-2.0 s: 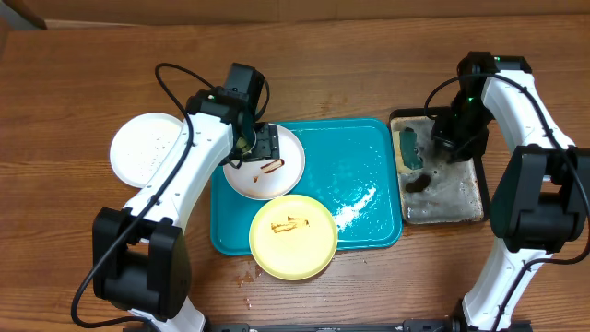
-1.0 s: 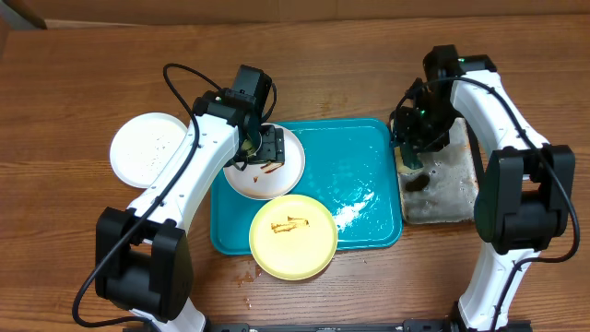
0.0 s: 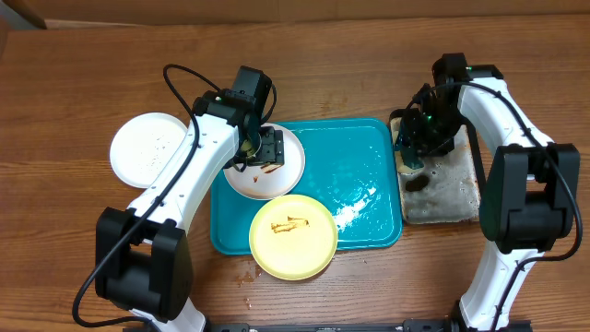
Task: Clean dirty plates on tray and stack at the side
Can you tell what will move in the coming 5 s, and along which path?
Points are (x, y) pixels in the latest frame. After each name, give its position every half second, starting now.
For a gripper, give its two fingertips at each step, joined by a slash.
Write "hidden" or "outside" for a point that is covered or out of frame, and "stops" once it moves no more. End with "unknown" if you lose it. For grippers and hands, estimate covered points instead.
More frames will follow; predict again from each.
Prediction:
green and yellow sponge: (408, 151) (407, 157) (405, 158) (419, 161) (438, 160) (442, 159) (441, 159) (443, 160) (446, 164) (451, 169) (459, 175)
robot's right gripper: (396, 150)/(415, 154) (403, 161)/(405, 161) (398, 161)/(417, 167) (417, 162)/(417, 162) (444, 159)/(449, 161) (444, 156)/(451, 159) (442, 155)/(455, 160) (451, 157)/(451, 157) (446, 156)/(446, 156) (461, 166)/(461, 166) (466, 168)/(466, 168)

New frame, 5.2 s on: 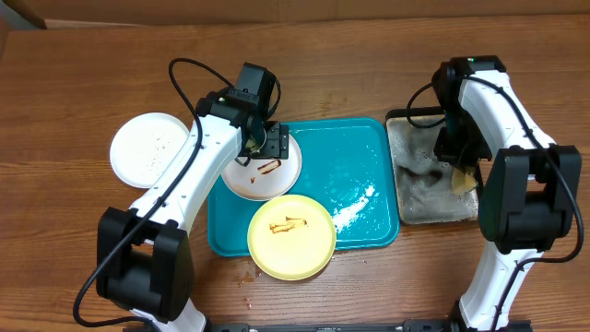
green and yellow sponge: (463, 177) (466, 175) (448, 175) (429, 174) (413, 173) (391, 169) (387, 167) (397, 167) (400, 168) (394, 168) (385, 166)
stained white plate: (261, 163) (261, 163) (261, 163) (261, 163) (255, 164) (240, 165) (232, 165) stops
yellow plate: (291, 237) (291, 237) (291, 237) (291, 237) (287, 236) (273, 237) (266, 237) stops
clean white plate: (150, 150) (150, 150) (150, 150) (150, 150) (150, 150) (139, 151) (131, 151) stops
teal tray: (302, 186) (302, 186) (302, 186) (302, 186) (296, 187) (280, 188) (273, 188) stops
black basin of soapy water: (436, 166) (436, 166) (436, 166) (436, 166) (429, 166) (413, 165) (406, 165) stops
robot's right gripper: (469, 174)/(469, 174) (471, 169)/(471, 169) (442, 171)/(448, 171) (431, 172)/(432, 172) (401, 173)/(415, 170) (366, 163)/(408, 161) (370, 162)/(404, 162) (394, 158)/(417, 161) (400, 159)/(422, 161) (384, 159)/(407, 161) (377, 161)/(402, 162)

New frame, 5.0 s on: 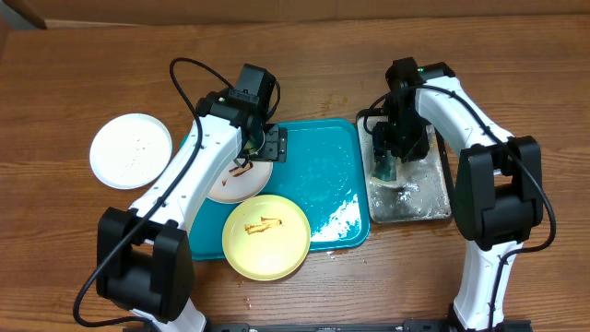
green and yellow sponge: (385, 166) (386, 167) (391, 171) (392, 172) (396, 171) (404, 170) stops
robot's left gripper: (242, 152)/(279, 151) (242, 151)/(279, 152) (242, 150)/(279, 151) (260, 150)/(260, 150) (250, 152)/(250, 152) (228, 155)/(228, 155) (191, 156)/(208, 151) (194, 178)/(210, 173) (194, 172)/(211, 167) (192, 164)/(206, 160) (180, 164)/(194, 158)
robot's right gripper: (377, 161)/(402, 162) (377, 166)/(400, 167) (388, 175)/(389, 175) (391, 175)/(392, 175) (397, 173)/(398, 174) (403, 171)/(404, 171) (403, 172)/(404, 172) (404, 175)/(404, 175) stops

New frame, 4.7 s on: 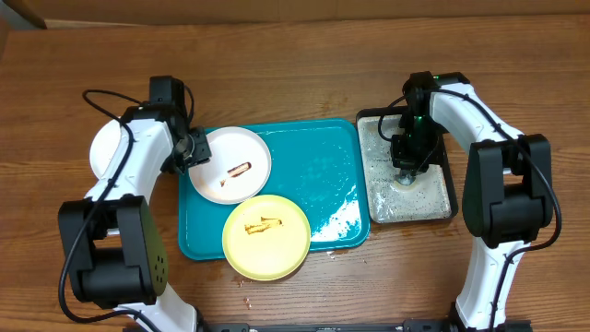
green and yellow sponge: (405, 172) (405, 172) (405, 172) (405, 172) (405, 172) (405, 172) (404, 165) (393, 142) (355, 147) (316, 151) (294, 163)
stained white plate: (230, 165) (230, 165) (230, 165) (230, 165) (241, 162) (285, 159) (312, 170) stops
robot's left gripper: (186, 163)/(201, 157) (176, 163)/(189, 157) (183, 162)/(197, 155) (190, 172)/(201, 167) (203, 171)/(203, 171) (252, 164)/(252, 164) (272, 169)/(272, 169) stops
robot's right gripper: (404, 177)/(405, 178) (404, 178)/(405, 178) (404, 178)/(405, 178) (405, 178)/(405, 178) (405, 178)/(405, 178) (404, 178)/(405, 178) (404, 175)/(405, 175) (392, 141)/(392, 141) (328, 158)/(329, 158) (301, 161)/(301, 161) (304, 173)/(305, 173)

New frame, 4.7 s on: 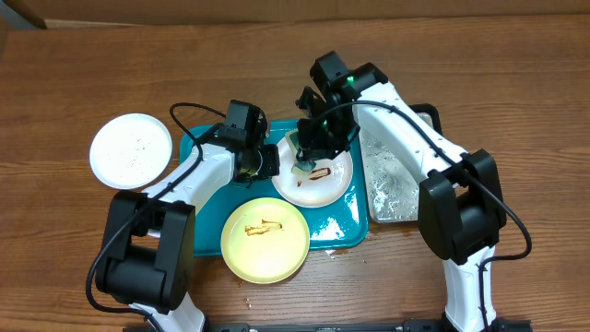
green and yellow sponge: (301, 153) (289, 170) (287, 178) (300, 172) (330, 167) (342, 164) (347, 163) (347, 164) (339, 166) (328, 160) (317, 153)
robot's left gripper: (272, 168)/(272, 168) (272, 168)/(272, 168) (270, 170)/(270, 170) (270, 170)/(270, 170) (270, 170)/(270, 170) (276, 171)/(276, 171) (276, 170)/(276, 170) (274, 171)/(274, 171) (265, 171)/(266, 171) (261, 171)/(261, 171) (257, 169)/(257, 169)
robot's right gripper: (302, 161)/(302, 161) (296, 178)/(297, 178) (283, 192)/(283, 192) (300, 179)/(301, 179) (331, 170)/(332, 170) (349, 167)/(350, 167) (353, 167)/(353, 167) (353, 167)/(353, 167) (342, 168)/(342, 168) (336, 163)/(337, 163) (332, 141)/(332, 141)

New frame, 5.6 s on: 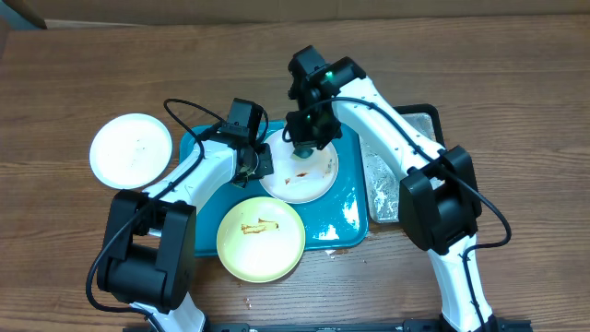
green and yellow sponge: (303, 145) (294, 166) (293, 179) (306, 183) (299, 177) (286, 172) (301, 174) (300, 173) (293, 171) (293, 170) (305, 172)
robot's right gripper: (301, 148)/(301, 148) (288, 172)/(289, 172) (282, 181)/(282, 181) (310, 190)/(311, 190) (303, 179)/(304, 179) (285, 176)/(285, 176) (306, 177)/(306, 177) (333, 170)/(334, 170) (320, 153)/(320, 153) (286, 176)/(287, 176) (315, 169)/(316, 169)

